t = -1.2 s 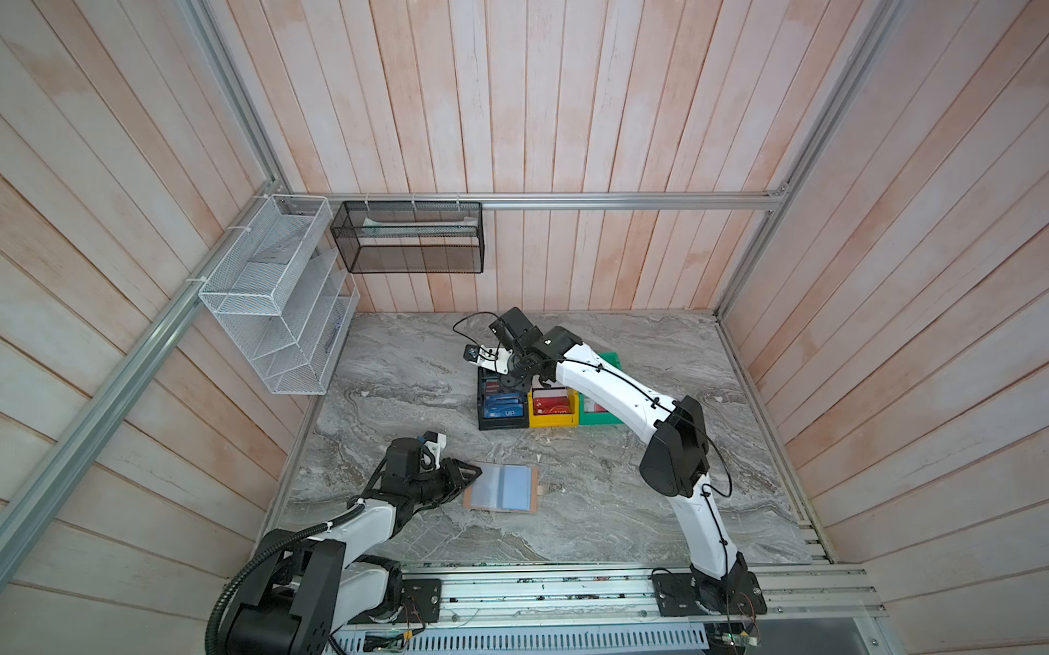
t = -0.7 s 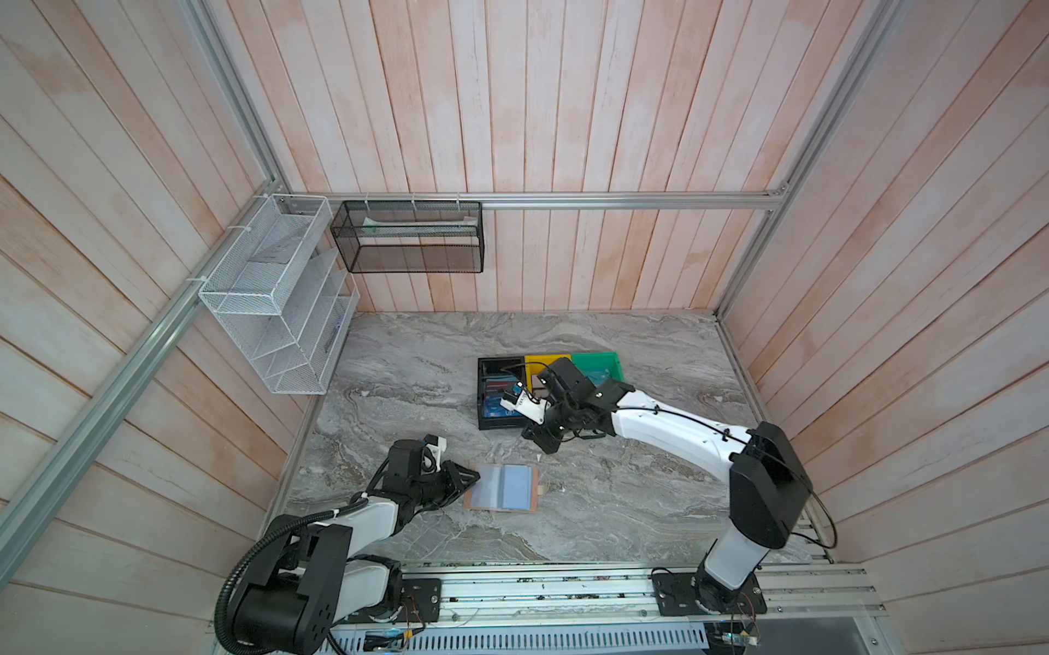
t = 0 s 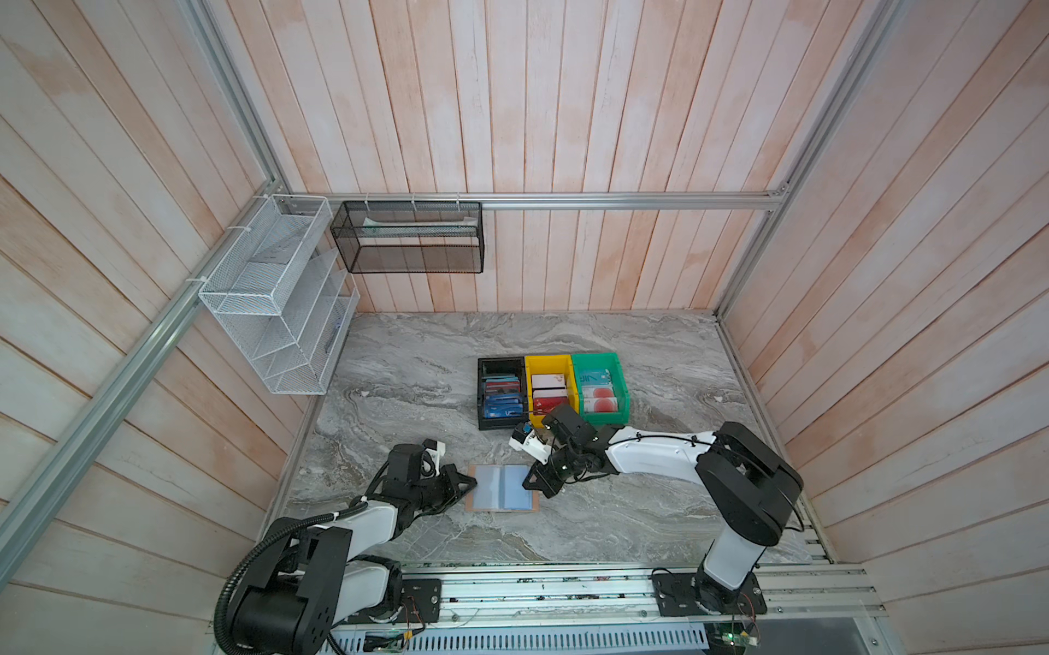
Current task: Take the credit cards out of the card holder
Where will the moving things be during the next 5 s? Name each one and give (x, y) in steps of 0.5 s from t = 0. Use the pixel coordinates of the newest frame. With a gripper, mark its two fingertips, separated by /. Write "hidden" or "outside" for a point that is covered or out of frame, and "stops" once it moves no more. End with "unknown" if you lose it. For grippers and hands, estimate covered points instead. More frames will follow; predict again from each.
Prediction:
robot's left gripper: (476, 483)/(476, 483) (476, 483)/(476, 483) (476, 482)/(476, 482) (477, 480)/(477, 480) (477, 480)/(477, 480) (477, 480)/(477, 480) (465, 453)/(487, 437) (422, 420)/(452, 404) (374, 416)/(411, 401) (358, 420)/(396, 406) (378, 401)/(415, 396)
robot's right gripper: (524, 486)/(524, 485) (528, 483)/(529, 482) (520, 481)/(520, 481) (510, 484)/(511, 484) (506, 484)/(506, 483) (525, 471)/(526, 470) (543, 450)/(544, 450) (629, 381)/(660, 373) (665, 403)/(703, 400) stops

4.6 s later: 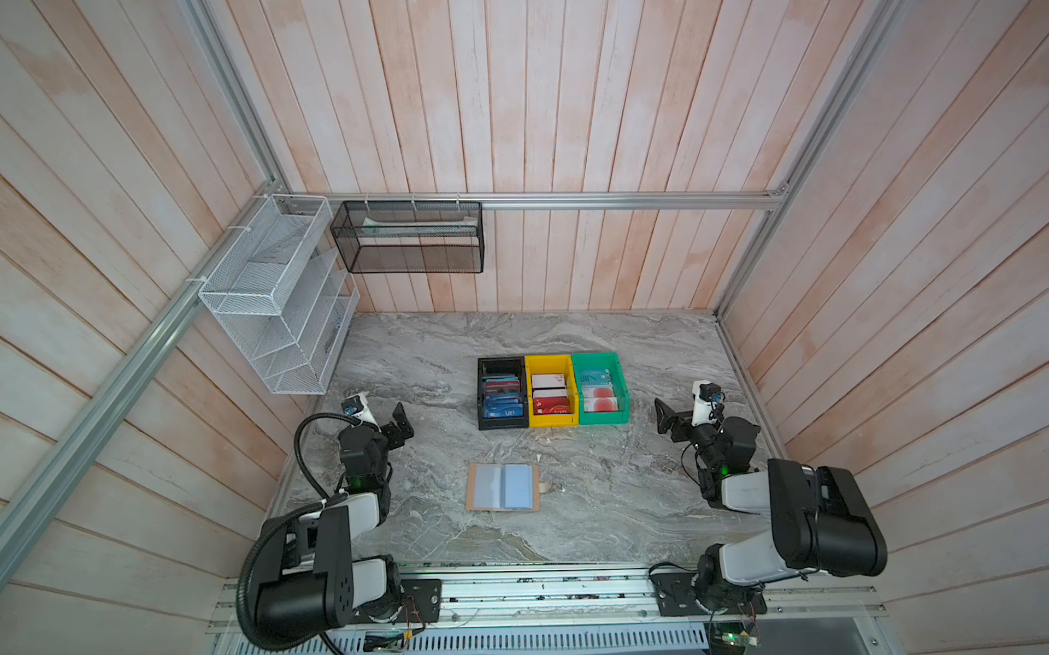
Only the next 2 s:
robot's left gripper: (363, 417)/(400, 405) (384, 408)/(421, 404) stops

